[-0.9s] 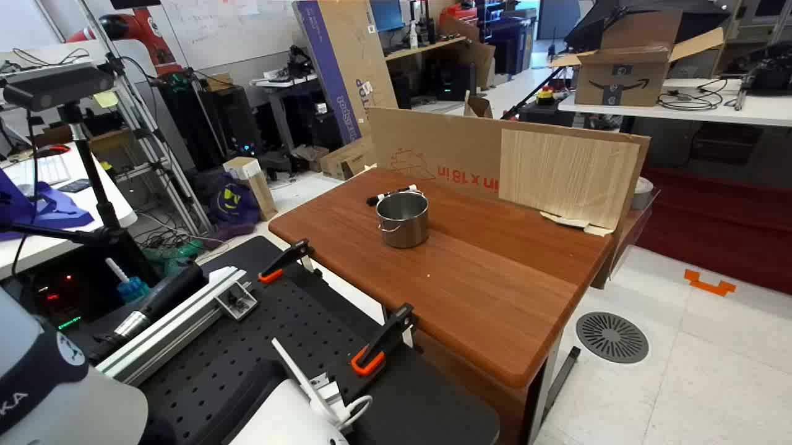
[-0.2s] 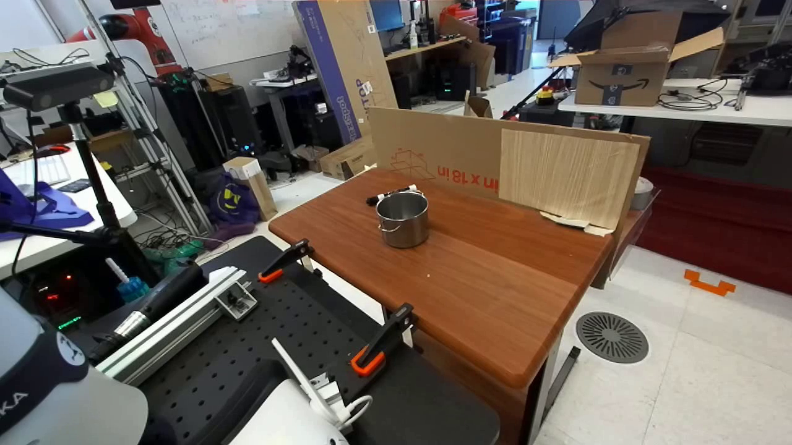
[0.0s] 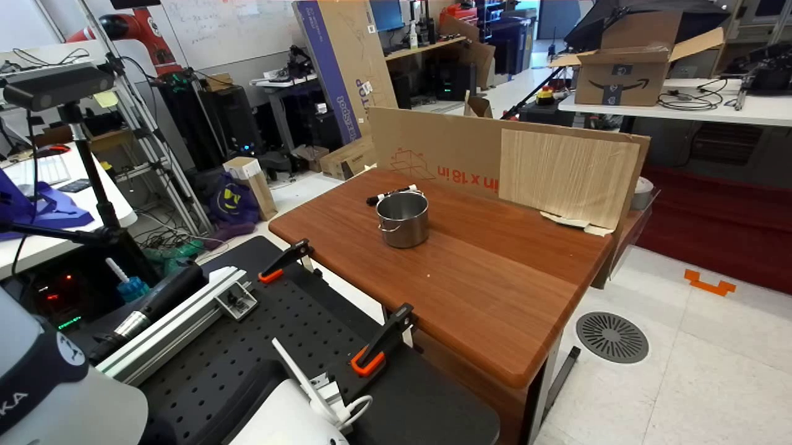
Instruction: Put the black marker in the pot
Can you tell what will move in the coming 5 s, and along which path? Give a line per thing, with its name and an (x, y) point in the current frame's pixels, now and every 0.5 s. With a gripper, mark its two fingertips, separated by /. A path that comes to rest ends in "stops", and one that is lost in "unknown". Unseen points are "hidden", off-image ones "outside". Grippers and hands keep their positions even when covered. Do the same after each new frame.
black marker: (391, 195) (391, 195) (391, 195) (391, 195) (391, 195) (391, 195) (391, 195) (391, 195) (391, 195) (390, 194) (381, 172)
gripper: outside (278, 29)/(253, 20) (326, 67)/(304, 49) (352, 99)/(333, 80) (367, 133)/(353, 113) (377, 171)/(367, 151) (379, 191)/(370, 174) (384, 207)/(376, 191) (382, 207)/(377, 199) (382, 202)/(380, 199) (372, 178)/(370, 175)

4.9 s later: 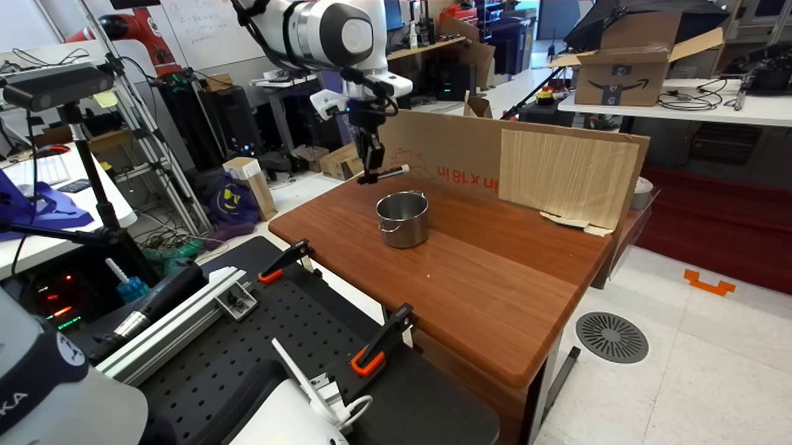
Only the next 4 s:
black marker: (382, 174) (373, 155) (363, 166) (368, 171) (377, 184) (385, 198) (390, 210) stops
gripper: (374, 183)/(371, 181) (362, 159)/(359, 156) (350, 170)/(347, 167) (353, 175)/(351, 172) (361, 191)/(359, 188) (372, 198)/(371, 194) (376, 207)/(373, 201) (386, 200)/(377, 186) (387, 173)/(376, 158)

